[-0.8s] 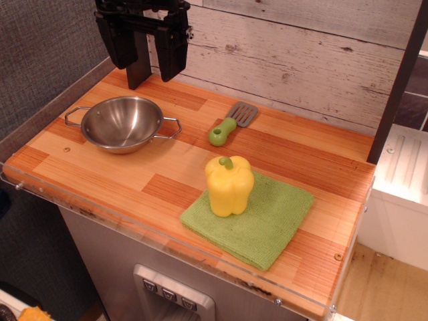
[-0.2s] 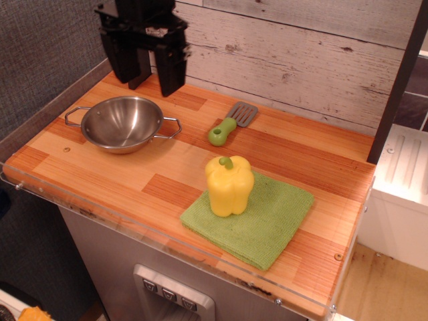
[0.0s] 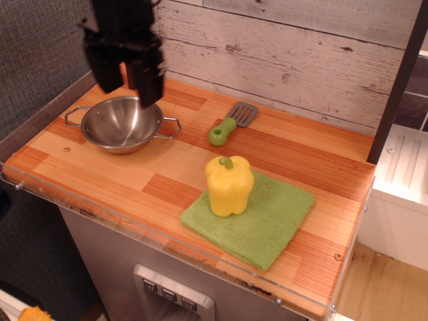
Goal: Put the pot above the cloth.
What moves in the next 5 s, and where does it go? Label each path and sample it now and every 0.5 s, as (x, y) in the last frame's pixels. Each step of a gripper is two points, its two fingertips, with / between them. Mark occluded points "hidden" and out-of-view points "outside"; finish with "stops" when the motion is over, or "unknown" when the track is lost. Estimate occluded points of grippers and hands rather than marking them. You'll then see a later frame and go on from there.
steel pot with two handles: (122, 124) (120, 125) (118, 128) (112, 132) (129, 113) (152, 88) (175, 64) (247, 88) (269, 118) (285, 134) (290, 139)
black robot gripper: (112, 89)/(150, 104) (114, 126)/(146, 144) (117, 150)/(146, 171) (125, 153)/(143, 166) (144, 127)/(159, 137) (166, 93)/(179, 102) (189, 60)/(199, 67) (256, 88)/(267, 95) (278, 118)/(288, 126) (294, 135)/(304, 143) (294, 138)/(311, 151)

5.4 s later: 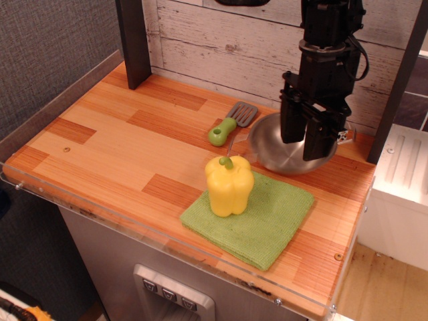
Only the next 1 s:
black robot gripper: (292, 140)/(315, 159) (248, 103)/(289, 124) (147, 80)/(189, 96)

